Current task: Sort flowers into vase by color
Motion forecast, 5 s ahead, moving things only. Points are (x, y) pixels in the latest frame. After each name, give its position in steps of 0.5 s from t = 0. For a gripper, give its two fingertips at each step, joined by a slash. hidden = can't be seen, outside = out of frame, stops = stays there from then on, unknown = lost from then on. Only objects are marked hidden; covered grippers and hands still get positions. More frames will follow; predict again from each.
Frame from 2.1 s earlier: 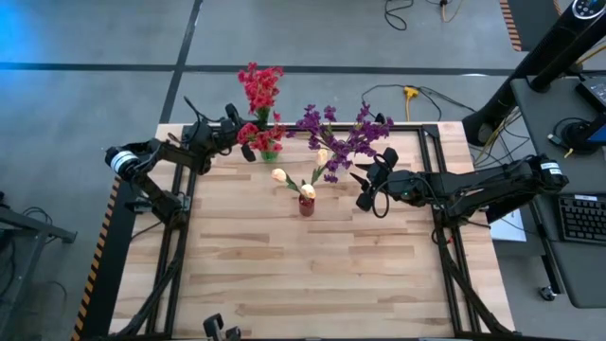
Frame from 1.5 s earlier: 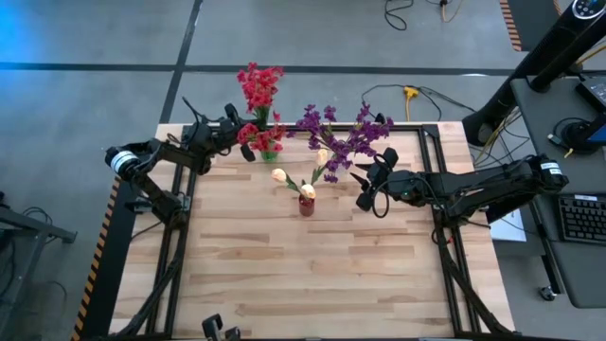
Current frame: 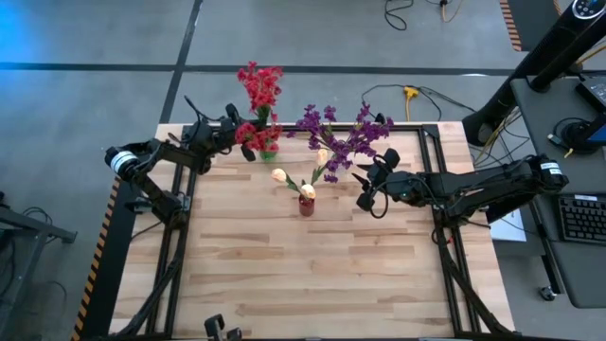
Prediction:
red flower stem: (262, 104) (262, 104) (263, 106) (263, 107) (261, 107) (254, 105) (249, 101) (250, 100) stops
robot's left gripper: (266, 121)/(266, 121) (265, 121)/(265, 121) (266, 123)/(266, 123) (266, 123)/(266, 123) (263, 122)/(263, 122) (260, 120)/(260, 120) (254, 117)/(254, 117) (257, 115)/(257, 115) (262, 116)/(262, 116) stops

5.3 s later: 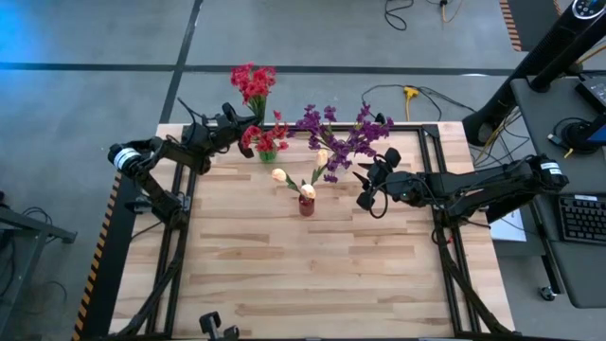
red flower stem: (254, 100) (255, 100) (256, 101) (257, 102) (261, 103) (274, 108) (273, 107) (273, 107) (265, 108) (257, 109) (247, 113)
robot's left gripper: (262, 117)/(262, 117) (262, 118)/(262, 118) (262, 119)/(262, 119) (263, 120)/(263, 120) (264, 121)/(264, 121) (265, 123)/(265, 123) (264, 122)/(264, 122) (264, 123)/(264, 123) (265, 124)/(267, 128) (265, 125)/(267, 131) (264, 127)/(267, 133)

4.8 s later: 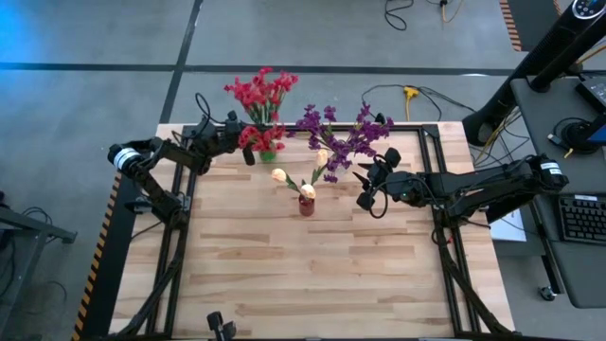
red flower stem: (253, 110) (239, 117) (233, 119) stops
robot's left gripper: (264, 126)/(267, 132) (263, 130)/(266, 137) (260, 129)/(266, 143) (257, 130)/(264, 143) (253, 134)/(260, 147) (242, 140)/(249, 153) (251, 151)/(251, 168) (258, 159)/(256, 178) (261, 178)/(257, 198) (255, 192)/(254, 211) (242, 196)/(242, 198)
robot's right gripper: (353, 172)/(357, 165) (353, 172)/(357, 165) (353, 172)/(357, 165) (353, 172)/(357, 165) (353, 171)/(357, 165) (349, 174)/(353, 167) (342, 179)/(343, 171) (347, 188)/(347, 180) (348, 190)/(348, 182) (355, 195)/(354, 187) (366, 196)/(365, 187)

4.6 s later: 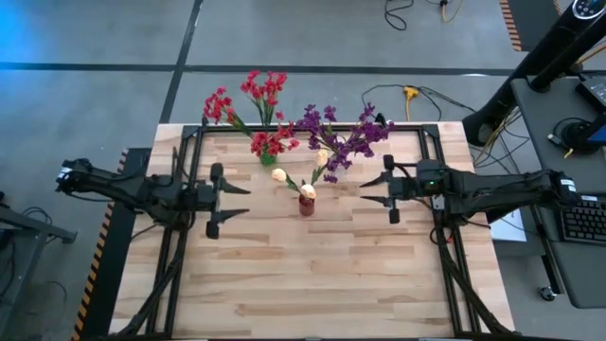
robot's left gripper: (251, 194)/(250, 210) (240, 195)/(240, 195) (230, 193)/(230, 193) stops
robot's right gripper: (359, 195)/(359, 187) (366, 195)/(365, 186) (373, 198)/(371, 189) (383, 198)/(381, 190) (391, 202)/(389, 193) (399, 207)/(397, 198) (391, 211)/(389, 202) (386, 214)/(384, 207) (385, 214)/(383, 207) (391, 225)/(387, 217) (389, 226)/(386, 218)

